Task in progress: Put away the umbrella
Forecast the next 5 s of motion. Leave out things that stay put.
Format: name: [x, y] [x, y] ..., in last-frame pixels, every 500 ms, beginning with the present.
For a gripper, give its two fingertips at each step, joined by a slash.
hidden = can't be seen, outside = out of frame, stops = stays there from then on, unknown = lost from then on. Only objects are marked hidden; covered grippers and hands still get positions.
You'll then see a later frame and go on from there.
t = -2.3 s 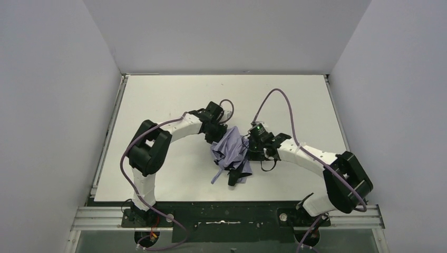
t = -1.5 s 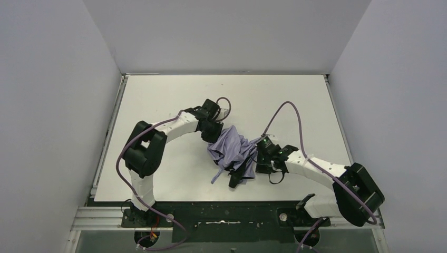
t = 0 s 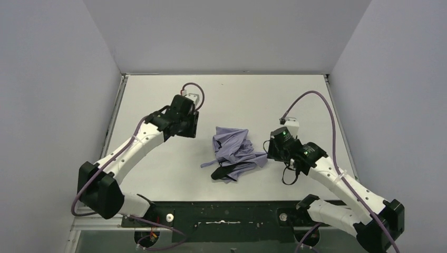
robot's left gripper: [189, 132]/[195, 133] [204, 158]/[208, 159] [216, 153]/[220, 154] [201, 150]/[209, 152] [211, 165]/[224, 174] [218, 165]/[225, 171] [229, 167]/[230, 167] [239, 165]/[240, 165] [217, 175]/[218, 175] [216, 178]/[216, 178] [216, 179]/[217, 179]
robot's right gripper: [270, 152]/[281, 153] [268, 150]/[276, 151] [255, 151]/[262, 153] [265, 144]/[278, 147] [267, 156]/[279, 158] [266, 158]/[278, 161] [266, 158]/[277, 160] [261, 164]/[272, 165] [240, 183]/[254, 181] [222, 180]/[237, 175] [232, 179]/[238, 177]

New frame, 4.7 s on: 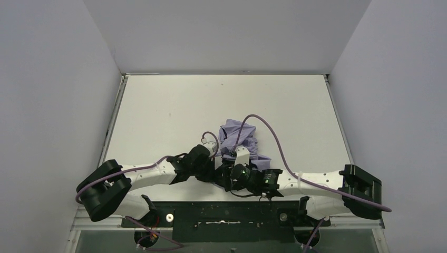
robot's left gripper: [216, 178]/[217, 178] [216, 179]/[217, 179] [225, 188]/[226, 188] [217, 186]/[229, 199] [211, 177]/[225, 192] [219, 173]/[222, 176] [223, 191]/[226, 194] [211, 179]/[223, 191] [208, 155]/[223, 158] [223, 157]/[235, 164] [222, 156]/[233, 163]
robot's right gripper: [223, 181]/[237, 177] [232, 172]/[234, 171] [231, 154]/[233, 154] [229, 152]/[231, 152] [230, 148]/[232, 148] [229, 149]/[230, 150] [228, 148]/[235, 150] [237, 159]/[240, 159] [241, 182]/[243, 182] [253, 163]/[266, 166] [260, 165]/[273, 168]

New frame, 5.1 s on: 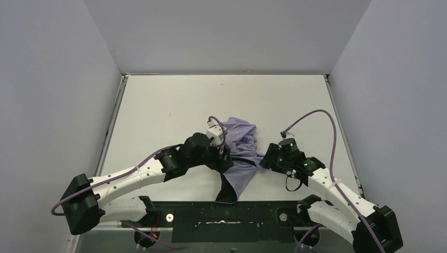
robot's left gripper: [221, 156]/[233, 163] [220, 157]/[231, 165] [220, 153]/[234, 164] [225, 141]/[240, 150] [239, 142]/[247, 148] [244, 140]/[247, 142] [243, 143]/[244, 143] [235, 154]/[236, 155] [226, 201]/[226, 202] [221, 204]/[225, 210] [212, 183]/[220, 191]
robot's right gripper: [261, 164]/[270, 166] [257, 155]/[259, 155] [248, 143]/[249, 144] [246, 136]/[246, 137] [245, 137]/[245, 138] [246, 139]/[246, 140] [249, 135]/[255, 142] [260, 143]/[271, 149] [259, 149]/[270, 153] [239, 169]/[243, 170] [227, 180]/[230, 181]

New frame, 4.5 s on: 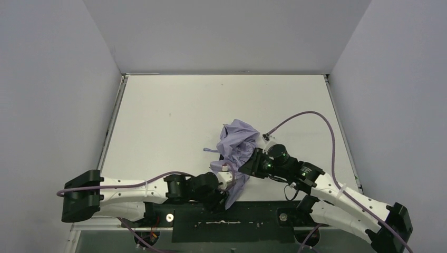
robot's left gripper: [221, 204]/[225, 210] [212, 182]/[220, 191] [209, 151]/[223, 156] [219, 147]/[232, 152] [231, 147]/[236, 149] [236, 138]/[236, 138] [241, 158]/[242, 158] [244, 174]/[244, 174] [247, 191]/[248, 192] [248, 197]/[249, 198] [240, 183]/[247, 189]
robot's right gripper: [239, 169]/[242, 170] [228, 180]/[230, 181] [242, 176]/[244, 176] [242, 176]/[244, 176] [242, 176]/[244, 177] [242, 176]/[245, 177] [240, 173]/[244, 174] [260, 164]/[264, 165] [248, 155]/[249, 155] [244, 167]/[245, 168] [248, 179]/[249, 179]

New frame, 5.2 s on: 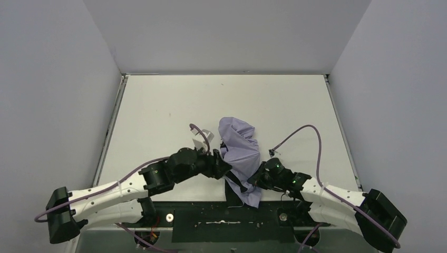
lavender folding umbrella: [240, 160] [240, 160] [240, 160] [240, 160] [235, 156] [226, 154] [227, 156] [227, 159] [226, 166] stops
robot's left gripper: [221, 161]/[231, 166] [206, 130]/[222, 130] [216, 129]/[228, 127] [225, 129]/[228, 128] [228, 115]/[228, 114] [230, 132]/[230, 132] [232, 159]/[232, 159] [230, 188]/[231, 188] [234, 193]/[234, 193] [229, 188]/[233, 190] [210, 140]/[225, 141]
robot's right gripper: [248, 181]/[250, 182] [247, 180]/[248, 180] [247, 180]/[248, 180] [247, 180]/[248, 180] [242, 177]/[243, 177] [231, 170]/[232, 171] [245, 166]/[248, 167] [241, 158]/[243, 158] [229, 166]/[231, 166] [231, 177]/[232, 177] [232, 177]/[233, 178]

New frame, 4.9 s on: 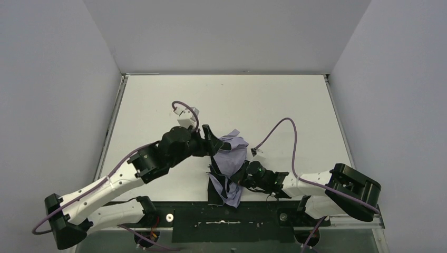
robot's left gripper: [209, 142]/[223, 142] [222, 144]/[236, 143] [230, 142]/[243, 141] [230, 145]/[242, 143] [233, 143]/[243, 141] [237, 140]/[240, 139] [234, 133]/[235, 133] [233, 139]/[234, 139] [220, 140]/[224, 140] [210, 132]/[224, 127] [217, 135]/[228, 123]

